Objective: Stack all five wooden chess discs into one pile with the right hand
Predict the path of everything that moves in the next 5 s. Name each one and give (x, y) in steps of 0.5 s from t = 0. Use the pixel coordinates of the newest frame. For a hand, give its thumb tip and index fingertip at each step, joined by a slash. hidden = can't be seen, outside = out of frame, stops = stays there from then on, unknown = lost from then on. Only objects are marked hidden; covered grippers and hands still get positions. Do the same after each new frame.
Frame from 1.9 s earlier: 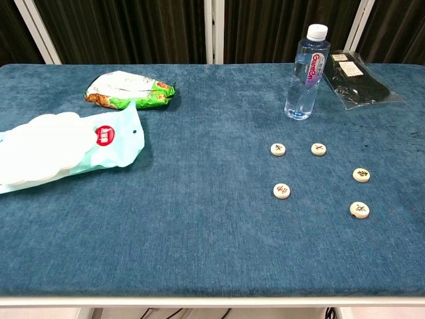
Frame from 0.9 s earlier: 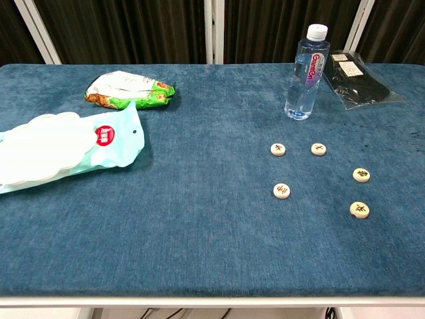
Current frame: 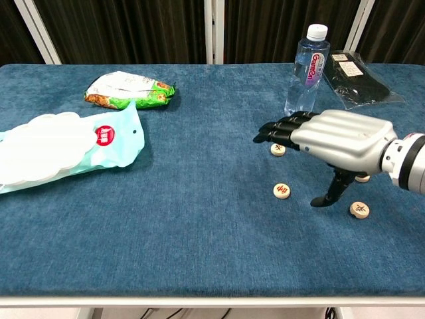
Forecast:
wooden chess disc with red character: (282, 191) (282, 191) (282, 191) (282, 190) (296, 186) (344, 185) (364, 200) (364, 203) stops
right robot hand: (313, 203)/(255, 140) (297, 208)/(259, 169) (293, 201)/(270, 179) (291, 198)/(275, 185) (304, 193)/(288, 181) (354, 193)/(336, 179) (374, 207)/(355, 193) (373, 211)/(355, 198) (374, 214)/(355, 201) (375, 213)/(352, 198) (379, 204)/(348, 180)

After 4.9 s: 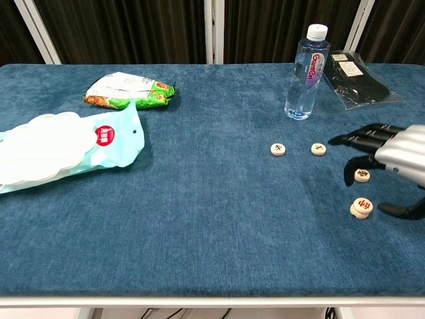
wooden chess disc with black character: (361, 175) (361, 175) (361, 175) (363, 175) (374, 177) (370, 197) (365, 201) stops
right robot hand: (380, 207)/(349, 183) (375, 194)/(345, 166) (372, 188)/(350, 165) (371, 185)/(356, 169) (382, 186)/(367, 171) (378, 205)/(361, 190) (373, 209)/(356, 195) (374, 209)/(356, 195) (379, 207)/(349, 185) (361, 157)/(337, 134) (327, 155)/(305, 132)

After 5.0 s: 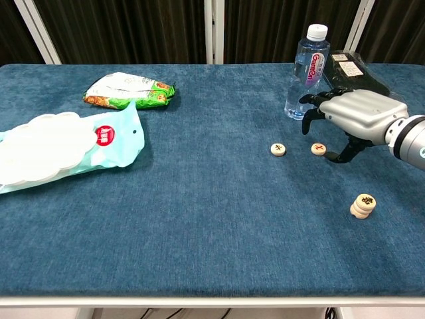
wooden chess disc with red character: (319, 149) (319, 149) (325, 146) (356, 163) (368, 182) (369, 194) stops
right robot hand: (327, 155)/(305, 132) (325, 158)/(312, 144) (330, 152)/(319, 140) (362, 170)/(348, 156) (376, 190)/(359, 175) (379, 202)/(360, 187) (378, 204)/(359, 189) (380, 207)/(353, 186) (346, 177)/(319, 153) (312, 153)/(287, 127) (285, 155)/(266, 135)

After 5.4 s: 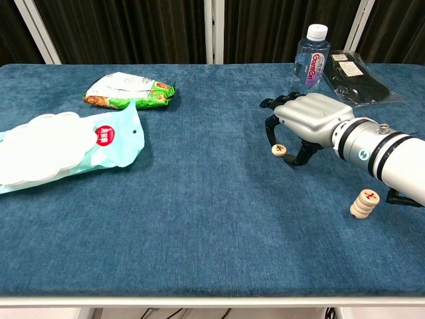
wooden chess disc with black character: (279, 150) (282, 146) (331, 156) (367, 180) (373, 190) (373, 192) stops
right robot hand: (285, 158)/(274, 144) (287, 152)/(276, 140) (338, 164)/(323, 150) (376, 188)/(357, 172) (382, 197)/(363, 182) (382, 200)/(363, 184) (383, 201)/(359, 182) (392, 203)/(363, 181) (398, 204)/(367, 182) stops

